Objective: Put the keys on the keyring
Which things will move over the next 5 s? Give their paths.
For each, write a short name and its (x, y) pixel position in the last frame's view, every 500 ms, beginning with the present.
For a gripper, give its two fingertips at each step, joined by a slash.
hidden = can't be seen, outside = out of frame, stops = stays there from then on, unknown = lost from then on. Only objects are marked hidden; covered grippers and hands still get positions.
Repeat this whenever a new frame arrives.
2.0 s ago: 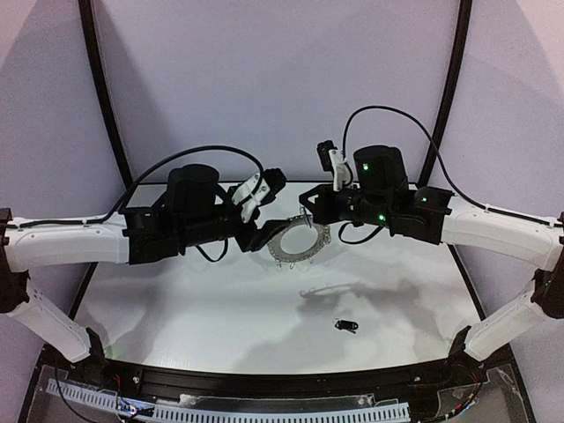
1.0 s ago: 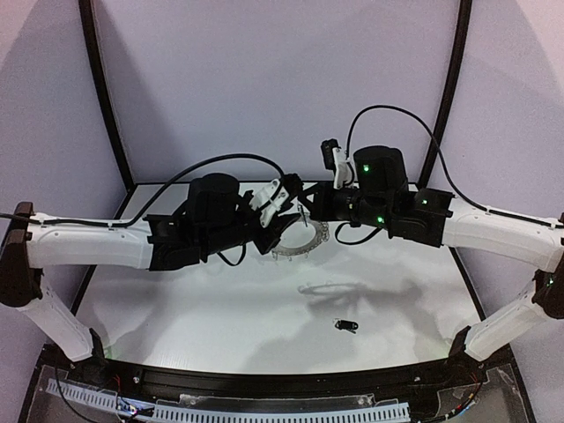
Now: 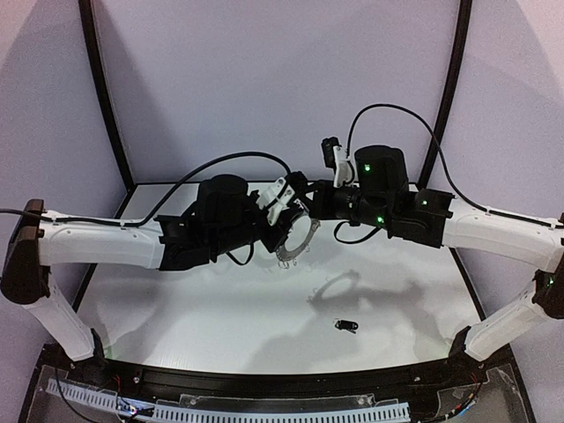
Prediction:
metal ring plate with keyrings: (297, 235) (295, 229) (293, 246) (291, 259) (292, 264) (297, 259) (290, 258) (297, 238) (300, 236) (296, 238) (294, 236)
key with blue tag: (303, 209) (303, 213) (300, 229) (300, 241) (300, 244) (297, 232) (294, 228) (301, 213) (301, 210) (298, 209) (295, 209)
left gripper: (300, 207)/(303, 211) (299, 206)/(301, 210) (293, 226)/(295, 229) (290, 241)/(291, 244) (290, 246)/(291, 252) (288, 234)/(296, 260) (283, 219)/(300, 263) (279, 205)/(299, 238) (286, 211)/(299, 229) (293, 210)/(301, 219) (294, 209)/(298, 213)
right gripper: (298, 192)/(299, 196) (299, 193)/(300, 196) (293, 209)/(294, 213) (289, 227)/(290, 231) (289, 232)/(289, 236) (290, 218)/(291, 222) (287, 214)/(288, 218) (294, 199)/(295, 202) (293, 195)/(294, 199) stops

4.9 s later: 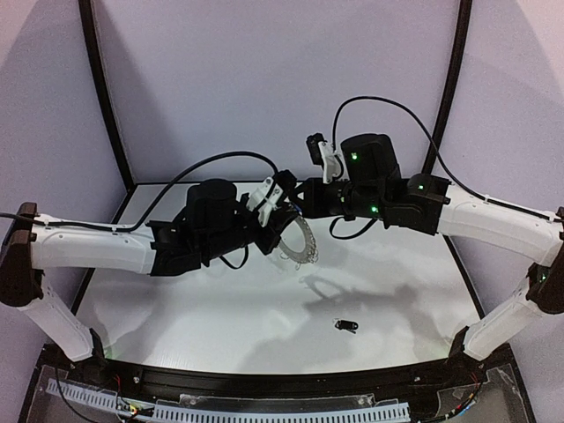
metal ring plate with keyrings: (294, 237) (294, 235) (284, 247) (278, 259) (282, 256) (283, 258) (289, 258) (290, 256) (283, 256) (284, 254) (288, 253)
key with blue tag: (295, 208) (295, 210) (293, 227) (288, 239) (293, 234) (296, 239) (297, 240) (297, 234) stops
left gripper: (295, 209)/(299, 213) (292, 210)/(294, 212) (288, 222)/(290, 225) (282, 237)/(283, 240) (284, 234)/(286, 237) (284, 223)/(291, 238) (281, 223)/(289, 242) (281, 227)/(287, 242) (285, 228)/(289, 237) stops
right gripper: (289, 194)/(290, 197) (289, 194)/(290, 197) (288, 206)/(289, 209) (280, 222)/(281, 225) (279, 219)/(280, 224) (280, 221)/(282, 225) (283, 220)/(284, 224) (283, 217)/(285, 221) (281, 215)/(283, 219) stops

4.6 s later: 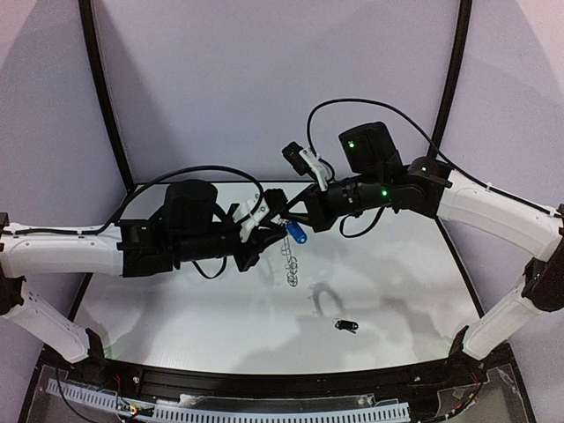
metal ring plate with keyrings: (287, 252) (288, 253) (289, 253) (285, 256) (286, 256) (286, 254) (283, 254) (283, 250) (287, 255) (283, 260) (279, 260)
left gripper: (285, 229)/(287, 234) (286, 231)/(288, 235) (287, 232)/(289, 236) (289, 232)/(291, 239) (291, 231)/(293, 235) (284, 232)/(285, 236) (291, 233)/(294, 238) (292, 232)/(296, 244) (287, 232)/(291, 241) (279, 225)/(283, 233) (279, 225)/(282, 235)

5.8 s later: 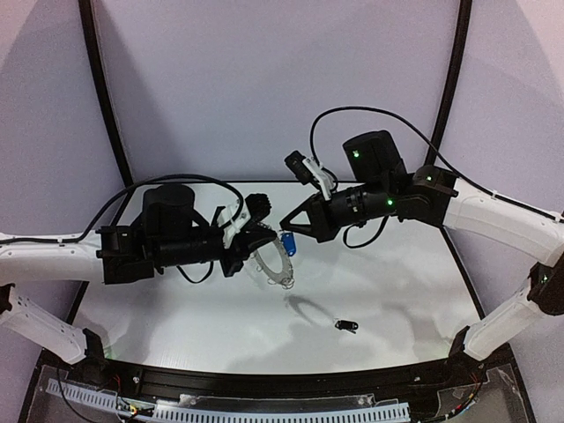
metal ring plate with keyrings: (271, 256) (275, 280) (276, 276) (272, 259) (280, 270) (283, 272) (283, 270) (279, 267) (285, 266) (285, 261) (280, 264)
key with blue tag: (287, 243) (284, 257) (278, 262) (282, 245) (291, 245) (290, 246) (288, 242) (285, 241) (287, 237) (290, 235) (289, 240)
left gripper: (276, 233)/(278, 236) (271, 249)/(272, 252) (271, 250)/(273, 253) (268, 232)/(270, 236) (264, 220)/(274, 238) (274, 229)/(282, 248) (279, 235)/(286, 251) (281, 234)/(289, 248) (282, 231)/(290, 244) (281, 230)/(287, 240) (281, 234)/(282, 239)
right gripper: (279, 223)/(281, 227) (268, 240)/(270, 244) (268, 244)/(269, 248) (272, 224)/(273, 228) (278, 222)/(279, 226) (280, 227)/(281, 232) (279, 226)/(280, 230) (276, 226)/(277, 231) (278, 222)/(279, 227) stops

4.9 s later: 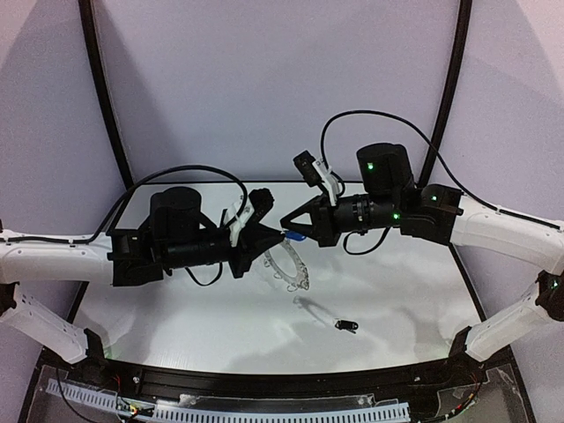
metal ring plate with keyrings: (285, 262) (274, 271) (273, 280) (276, 281) (276, 282) (279, 294) (285, 286) (289, 280) (291, 279) (291, 268) (295, 267)
key with blue tag: (292, 235) (285, 250) (287, 257) (282, 259) (279, 263) (283, 273) (289, 263) (294, 255) (296, 252) (294, 251) (296, 256)
left gripper: (283, 233)/(285, 237) (277, 241)/(279, 244) (276, 249)/(277, 253) (274, 250)/(275, 254) (272, 237)/(275, 247) (271, 211)/(278, 232) (276, 240)/(279, 249) (282, 250)/(286, 258) (290, 247)/(292, 251) (286, 241)/(290, 248) (244, 226)/(268, 256)
right gripper: (280, 220)/(281, 225) (280, 231)/(281, 235) (278, 240)/(279, 243) (274, 239)/(275, 243) (272, 243)/(272, 247) (275, 252)/(276, 256) (281, 242)/(282, 247) (284, 235)/(285, 240) (284, 232)/(285, 237) (289, 231)/(290, 235) (287, 237)/(289, 241)

